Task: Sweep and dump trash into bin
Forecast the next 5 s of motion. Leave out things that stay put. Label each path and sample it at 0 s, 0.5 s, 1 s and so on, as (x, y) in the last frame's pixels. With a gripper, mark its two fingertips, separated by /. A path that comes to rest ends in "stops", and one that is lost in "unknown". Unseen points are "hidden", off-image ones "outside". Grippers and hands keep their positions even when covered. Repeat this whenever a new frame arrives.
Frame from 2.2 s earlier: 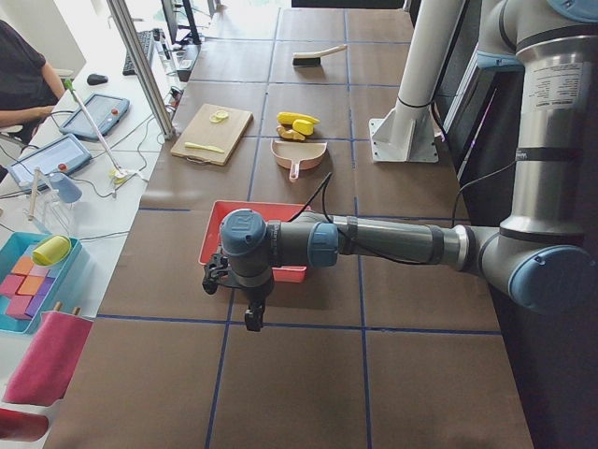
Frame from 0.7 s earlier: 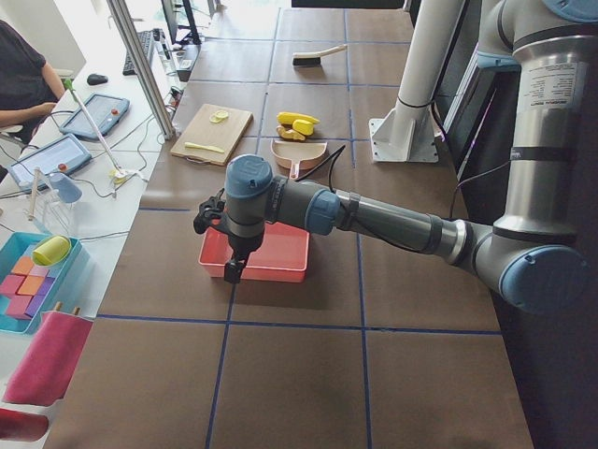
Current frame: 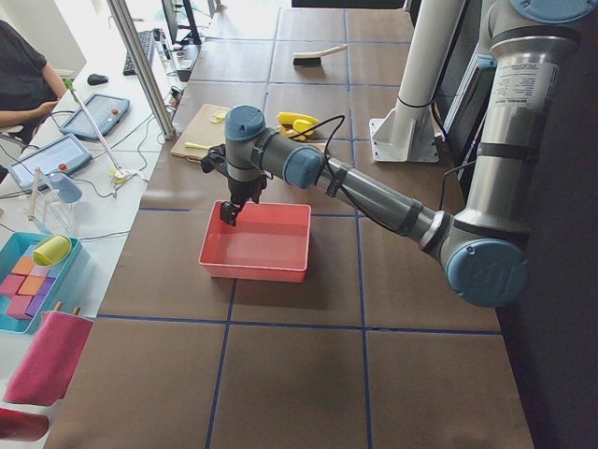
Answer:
robot's left gripper: (234, 220)/(255, 200) (239, 202)/(261, 185) (241, 194)/(263, 179) (242, 195)/(265, 180) (242, 196)/(264, 182) (241, 196)/(263, 182) (240, 195)/(263, 181) (240, 195)/(263, 181) (246, 179)/(270, 168) (258, 166)/(284, 161) (276, 157)/(301, 155)
robot's right gripper: (299, 0)/outside (305, 8)/(307, 2) (315, 26)/(318, 20) (324, 42)/(325, 34) (328, 54)/(328, 45) (331, 59)/(331, 51) (331, 60)/(331, 53) (332, 58)/(332, 55) (330, 56)/(330, 53) stops

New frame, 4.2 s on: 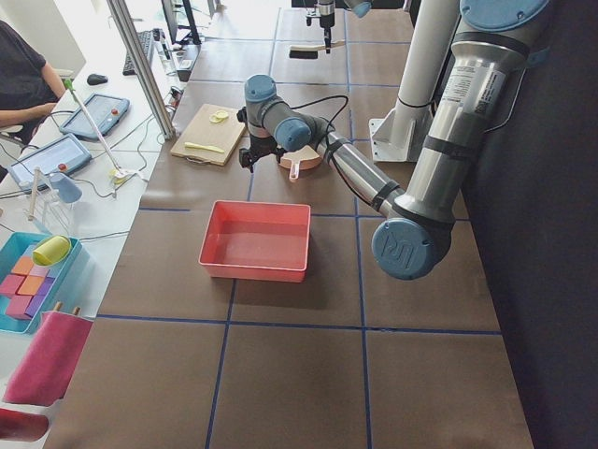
hand brush with black bristles: (313, 51) (310, 52) (308, 53) (306, 54) (306, 55) (306, 55) (306, 58) (306, 60) (306, 62) (309, 69) (313, 76)
robot's left gripper: (252, 172)/(277, 163) (264, 161)/(290, 158) (282, 156)/(306, 155) (281, 158)/(304, 156) (280, 163)/(303, 162) (284, 167)/(307, 166) (288, 171)/(310, 171) (287, 176)/(305, 176) (291, 181)/(299, 181) stops
robot's right gripper: (329, 54)/(329, 52) (328, 54)/(328, 52) (325, 56)/(324, 54) (322, 59)/(322, 56) (322, 59)/(322, 56) (323, 60)/(323, 57) (324, 61)/(323, 59) (323, 64)/(323, 61) (323, 66)/(323, 63) (327, 72)/(327, 69) (331, 82)/(331, 79)

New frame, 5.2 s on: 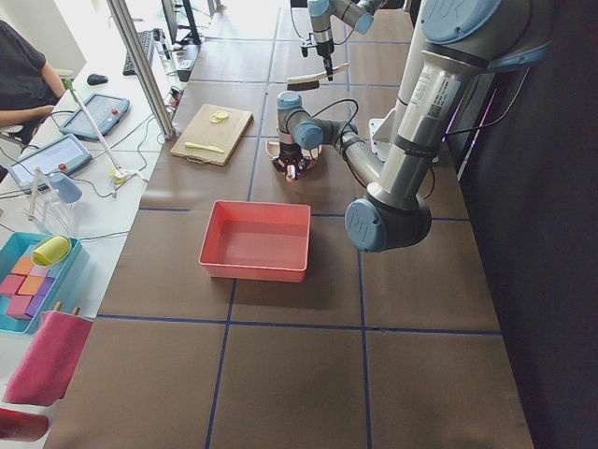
hand brush with black bristles: (314, 79) (316, 94) (317, 107) (317, 116) (318, 124) (317, 127) (315, 129) (313, 125) (309, 120) (302, 105) (296, 90)
robot's left gripper: (287, 179)/(295, 179) (287, 178)/(295, 179) (288, 178)/(296, 178) (288, 178)/(297, 179) (287, 179)/(296, 179) (286, 177)/(295, 177) (286, 176)/(295, 177) (287, 177)/(295, 178) (290, 177)/(298, 177) (297, 175)/(305, 174) (298, 168)/(305, 167)
robot's right gripper: (333, 85)/(332, 82) (329, 97)/(329, 93) (327, 111)/(327, 107) (331, 120)/(330, 116) (332, 128)/(332, 124) (332, 132)/(332, 128) (331, 138)/(331, 134) (330, 140)/(329, 136) (323, 131)/(323, 127) (319, 123)/(319, 120) (312, 98)/(312, 94)

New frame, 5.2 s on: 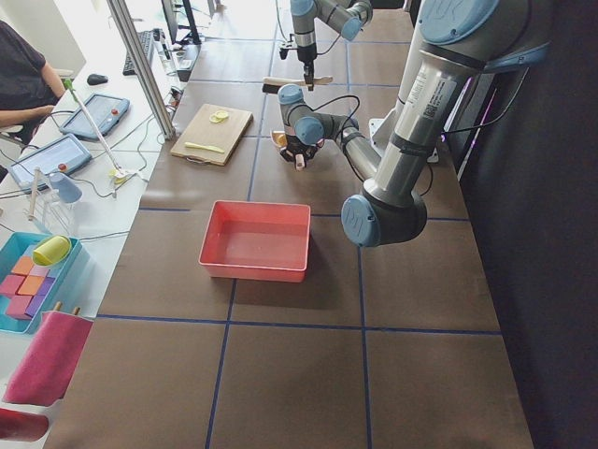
hand brush with black bristles: (293, 84) (296, 66) (299, 58) (301, 52) (301, 46) (301, 41) stops
beige dustpan: (298, 145) (295, 137) (280, 128) (269, 134) (262, 157) (255, 179) (248, 202) (243, 225) (238, 248) (238, 249) (241, 236)
yellow toy corn cob: hidden hidden hidden (265, 126) (258, 147) (251, 169) (243, 187) (234, 199) (224, 210) (221, 221) (222, 231)
tan toy ginger root: (289, 141) (285, 135) (272, 127) (264, 123) hidden hidden hidden hidden (233, 244) (240, 243) (253, 241)
robot's left gripper: (297, 167)/(305, 166) (296, 161)/(304, 159) (282, 151)/(290, 150) (271, 144)/(280, 142) (259, 163)/(269, 162) (255, 198)/(265, 196) (263, 230)/(274, 228) (263, 258)/(275, 255) (251, 273)/(264, 271) (244, 275)/(257, 274) (243, 273)/(256, 273)
robot's right gripper: (311, 88)/(312, 85) (313, 71)/(313, 68) (319, 62)/(319, 59) (316, 56)/(316, 52) (313, 44)/(312, 41) (316, 41)/(315, 37) stops

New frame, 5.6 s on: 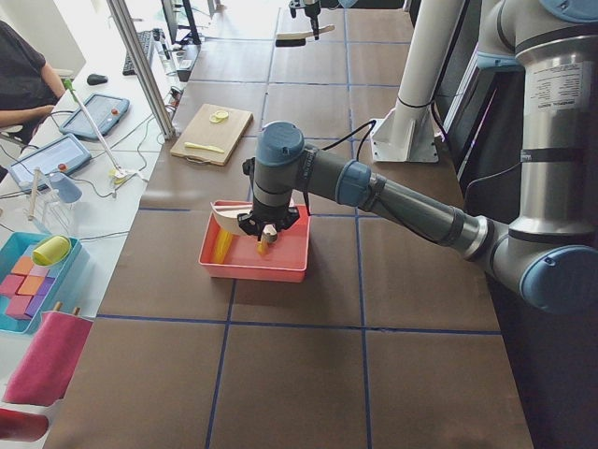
hand brush with black bristles: (302, 37) (304, 38) (306, 42) (309, 47) (310, 50) (310, 53) stops
beige dustpan: (246, 220) (242, 192) (247, 171) (258, 158) (269, 153) (277, 151) (285, 149) (290, 148) (295, 148) (297, 150) (298, 152)
robot's left gripper: (260, 239)/(272, 237) (261, 214)/(273, 211) (262, 187)/(273, 185) (274, 169)/(284, 166) (278, 167)/(288, 164) (284, 163)/(293, 161) (284, 163)/(293, 161) (286, 167)/(294, 166) (288, 164)/(296, 164) (287, 168)/(295, 168) (291, 169)/(299, 169)
robot's right gripper: (318, 41)/(318, 37) (320, 41)/(319, 37) (323, 49)/(322, 46) (326, 53)/(326, 50) (326, 54)/(326, 52) (324, 57)/(324, 52) (322, 57)/(323, 49) (315, 47)/(316, 39) (310, 40)/(312, 33) stops

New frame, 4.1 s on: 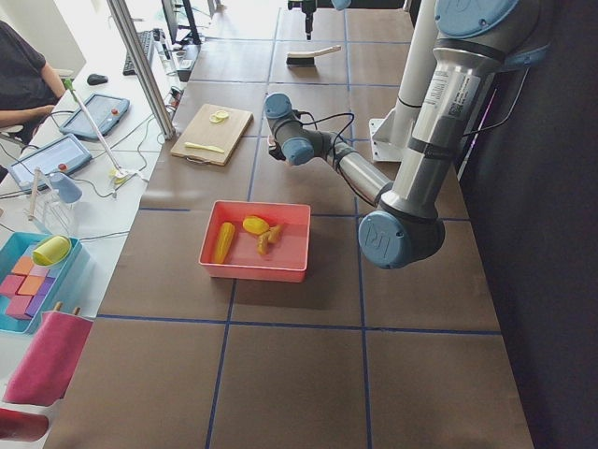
robot's left gripper: (288, 164)/(297, 164) (287, 168)/(296, 168) (291, 169)/(300, 169) (293, 170)/(301, 170) (287, 175)/(308, 173) (289, 171)/(312, 168) (291, 162)/(315, 157) (278, 181)/(303, 171) (241, 220)/(265, 203) (233, 275)/(252, 249) (232, 312)/(247, 281)
robot's right gripper: (310, 40)/(312, 32) (309, 40)/(311, 32) (309, 39)/(311, 31) (309, 39)/(311, 31) (309, 39)/(311, 31) (309, 39)/(311, 31) (309, 38)/(311, 30) (307, 36)/(309, 28) (300, 26)/(304, 19) (296, 15)/(300, 9) (302, 7)/outside

